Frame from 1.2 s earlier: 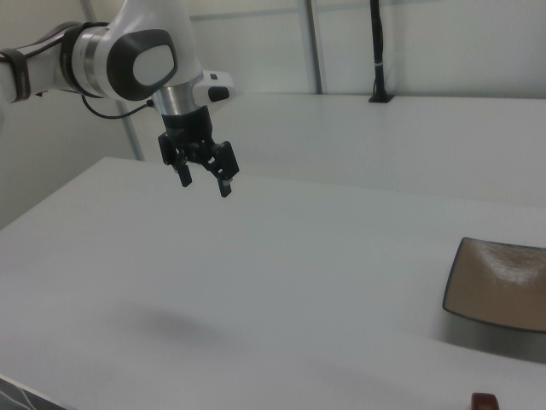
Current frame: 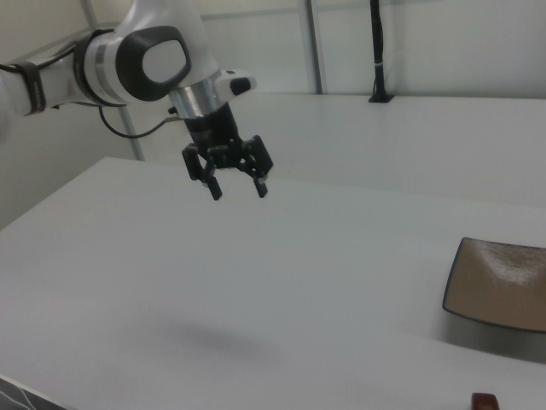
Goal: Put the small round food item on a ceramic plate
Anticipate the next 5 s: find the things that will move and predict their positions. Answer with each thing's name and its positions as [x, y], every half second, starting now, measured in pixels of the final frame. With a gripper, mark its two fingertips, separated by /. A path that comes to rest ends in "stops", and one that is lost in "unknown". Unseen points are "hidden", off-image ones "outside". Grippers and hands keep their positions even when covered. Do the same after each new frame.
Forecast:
reddish-brown food item: [485, 408] [485, 408] [485, 408] [485, 408] [484, 408] [483, 408] [486, 400] [491, 376] [483, 323] [487, 297] [499, 292]
gripper: [262, 195]/[221, 197] [334, 215]/[284, 225] [424, 265]/[368, 275] [498, 347]/[437, 352] [512, 385]/[452, 388] [504, 406]/[467, 408] [494, 406]/[483, 407] [505, 370]/[497, 370] [502, 302]/[495, 302] [503, 281]/[497, 279] [513, 271]/[505, 266]

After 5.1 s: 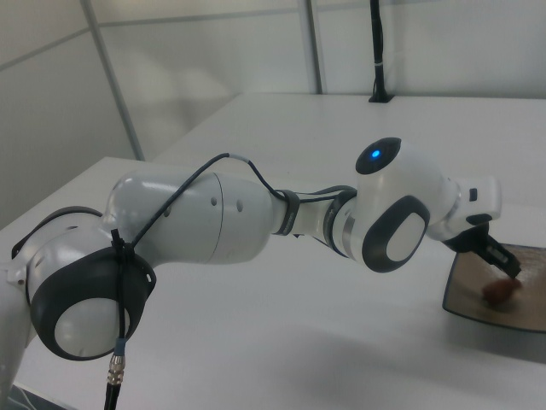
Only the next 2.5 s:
reddish-brown food item: [502, 291] [505, 292] [509, 292] stops
gripper: [516, 274]/[501, 263] [525, 275]/[489, 251] [494, 278]/[458, 257] [402, 271]/[367, 253] [308, 255]/[275, 241] [244, 214]/[210, 206]

